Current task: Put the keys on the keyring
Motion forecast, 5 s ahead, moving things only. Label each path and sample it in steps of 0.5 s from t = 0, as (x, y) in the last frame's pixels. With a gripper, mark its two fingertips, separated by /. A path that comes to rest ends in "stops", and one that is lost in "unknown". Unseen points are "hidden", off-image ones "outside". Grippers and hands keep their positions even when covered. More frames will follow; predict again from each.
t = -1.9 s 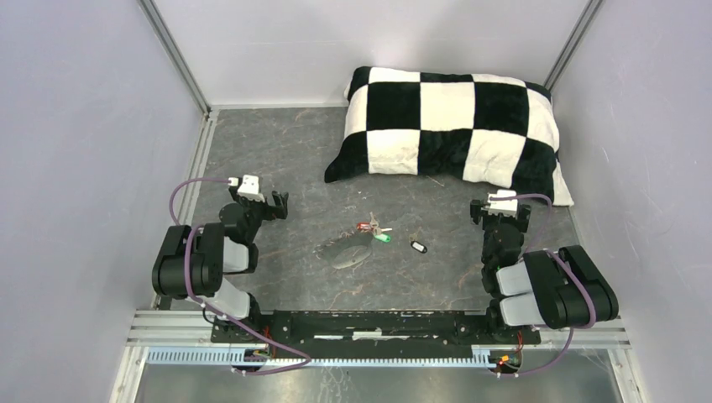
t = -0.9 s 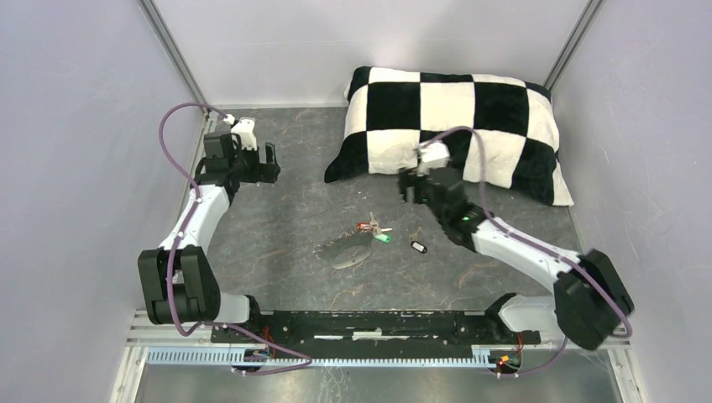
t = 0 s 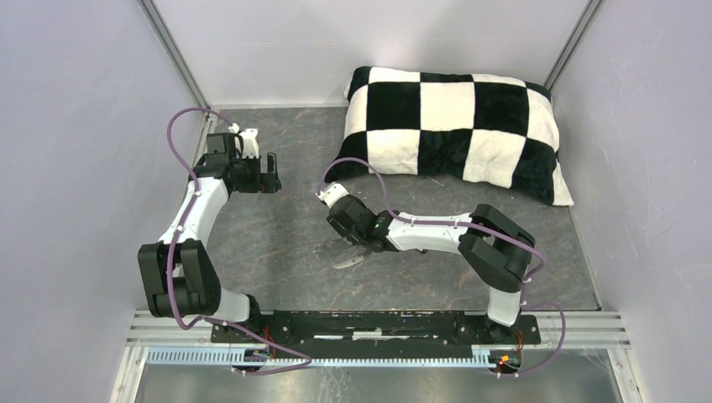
large metal keyring with tagged keys: (346, 250) (346, 251) (347, 251) (348, 252) (346, 237) (320, 246) (307, 255) (309, 261) stops
robot's left gripper: (252, 185)/(279, 185) (250, 186)/(278, 186) (250, 185)/(277, 186) (254, 184)/(281, 186) (279, 189)/(296, 203) (292, 225)/(296, 250) (296, 233)/(299, 255) (301, 237)/(301, 247) (301, 243)/(301, 249) (300, 231)/(301, 235) (298, 244)/(299, 250)
robot's right gripper: (349, 228)/(359, 218) (349, 229)/(354, 224) (351, 228)/(352, 227) (350, 228)/(350, 228) (336, 222)/(336, 222) (322, 229)/(322, 229) (314, 235)/(314, 235) (311, 246)/(311, 246) stops

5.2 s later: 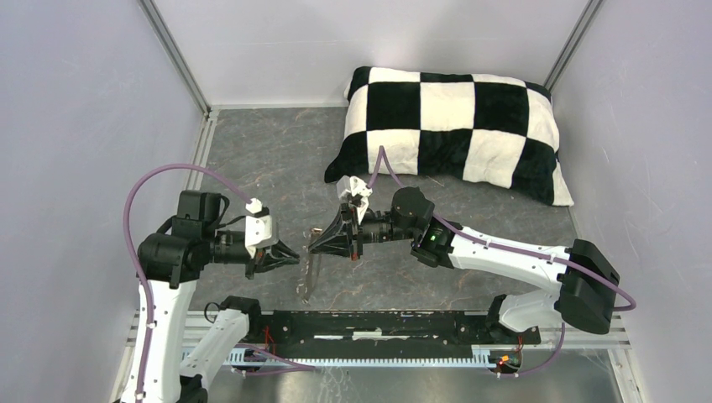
large metal keyring with tagged keys: (309, 264) (311, 262) (308, 264) (304, 264) (300, 265) (298, 266) (295, 264) (294, 264) (299, 268) stops
robot's left gripper: (300, 257)/(300, 259) (301, 260)/(301, 264) (302, 236)/(304, 255) (304, 238)/(305, 252) (301, 241)/(303, 260) (294, 244)/(297, 260) (300, 244)/(301, 256) (301, 247)/(302, 255) (300, 255)/(300, 255) stops
robot's right gripper: (309, 248)/(309, 248) (309, 245)/(309, 245) (308, 247)/(308, 247) (307, 248)/(307, 248) (304, 251)/(304, 251) (307, 245)/(307, 245) (306, 247)/(306, 247) (304, 250)/(304, 250) (299, 248)/(299, 248) (314, 242)/(316, 229) (332, 237)/(336, 220)

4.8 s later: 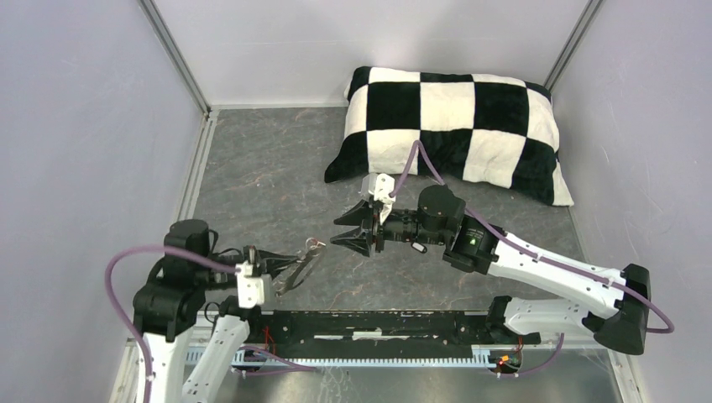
large metal keyring with tagged keys: (299, 267) (307, 262) (310, 250) stops
robot's left gripper: (299, 258)/(299, 258) (302, 251)/(302, 251) (309, 239)/(309, 239) (312, 231)/(312, 231) (311, 234)/(311, 234) (311, 232)/(311, 242) (308, 238)/(308, 242) (309, 239)/(309, 239) (311, 246)/(311, 246) stops
robot's right gripper: (331, 237)/(335, 221) (336, 229)/(342, 209) (339, 224)/(342, 203) (316, 238)/(317, 226) (315, 234)/(315, 234) (315, 234)/(315, 234) (317, 235)/(317, 235) (324, 241)/(324, 241) (315, 237)/(315, 237) (311, 237)/(311, 237) (307, 238)/(307, 238)

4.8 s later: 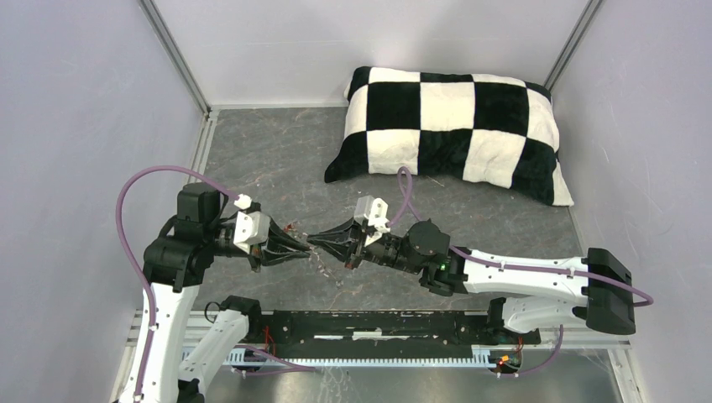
large metal keyring with tagged keys: (315, 254) (305, 257) (312, 258) (318, 233) (314, 243) (311, 261) stops
robot's left gripper: (311, 249)/(311, 252) (309, 240)/(309, 244) (313, 243)/(313, 243) (314, 227)/(314, 227) (314, 230)/(314, 230) (313, 246)/(313, 246) (317, 256)/(317, 256) stops
robot's right gripper: (307, 238)/(307, 238) (310, 246)/(310, 246) (311, 242)/(311, 242) (322, 237)/(325, 229) (322, 235)/(329, 219) (318, 234)/(321, 221) (332, 224)/(334, 218) (334, 233)/(339, 217) (318, 259)/(320, 243) (314, 255)/(315, 249) (311, 253)/(311, 252)

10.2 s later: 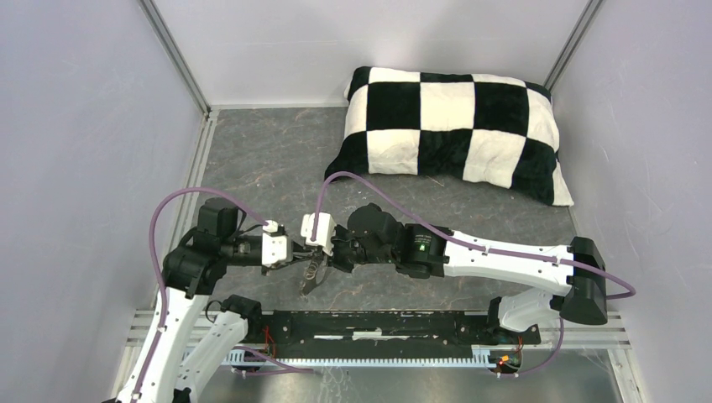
large metal keyring with tagged keys: (314, 272) (315, 275) (313, 272) (318, 270) (326, 265) (325, 265) (317, 264) (315, 265) (320, 268) (322, 266) (330, 258)
robot's left gripper: (311, 252)/(311, 256) (311, 256)/(311, 257) (312, 256)/(312, 256) (322, 254)/(322, 254) (323, 252)/(323, 252) (323, 250)/(323, 250) (320, 256)/(320, 256) (319, 258)/(319, 258) (318, 258)/(318, 258) (319, 256)/(319, 256) (326, 247)/(326, 247)
robot's right gripper: (313, 256)/(313, 256) (313, 257)/(313, 257) (309, 262)/(311, 252) (333, 243)/(335, 231) (344, 246)/(349, 221) (332, 250)/(338, 228) (330, 236)/(333, 228) (331, 241)/(333, 234) (334, 244)/(338, 233) (378, 224)/(396, 209) (413, 245)/(431, 229)

